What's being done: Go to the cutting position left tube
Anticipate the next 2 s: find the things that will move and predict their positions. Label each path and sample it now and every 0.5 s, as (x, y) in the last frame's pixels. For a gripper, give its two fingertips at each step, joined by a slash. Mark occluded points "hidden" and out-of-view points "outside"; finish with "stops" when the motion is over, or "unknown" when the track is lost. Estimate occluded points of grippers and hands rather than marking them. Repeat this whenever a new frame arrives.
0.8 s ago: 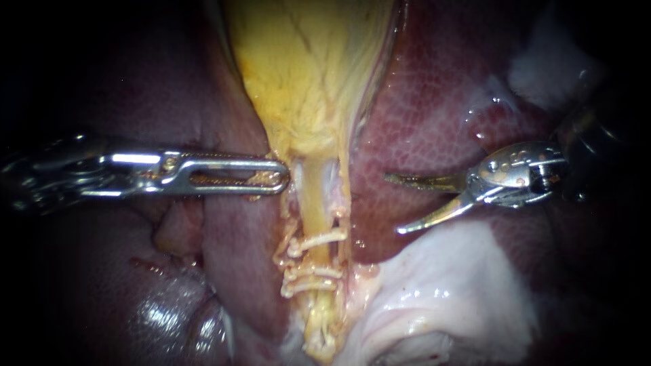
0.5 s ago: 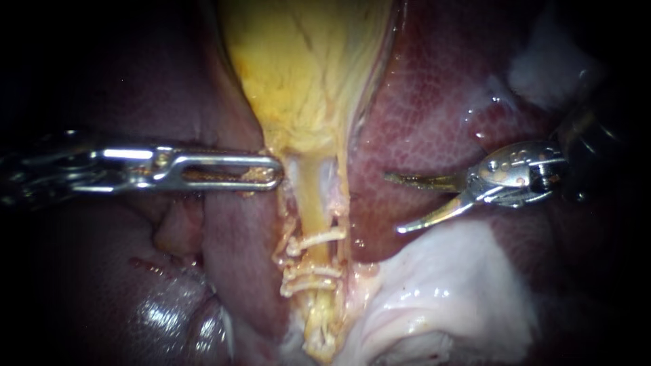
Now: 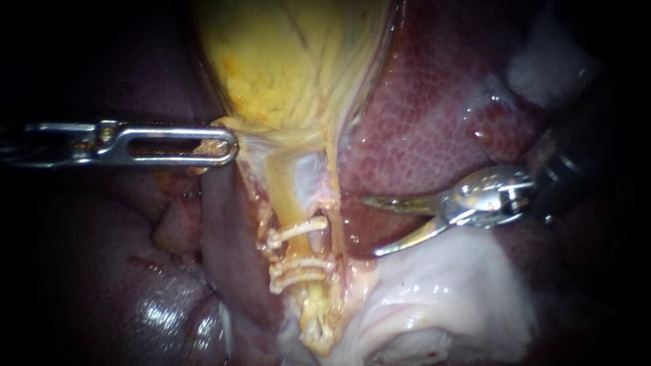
left gripper: (237, 143)/(236, 150) (237, 143)/(235, 150) (236, 143)/(235, 150) (236, 141)/(235, 148) (252, 146)/(251, 154)
right gripper: (360, 200)/(373, 253) (330, 216)/(336, 262) (299, 231)/(298, 271) (284, 252)/(279, 291) (254, 251)/(248, 287)

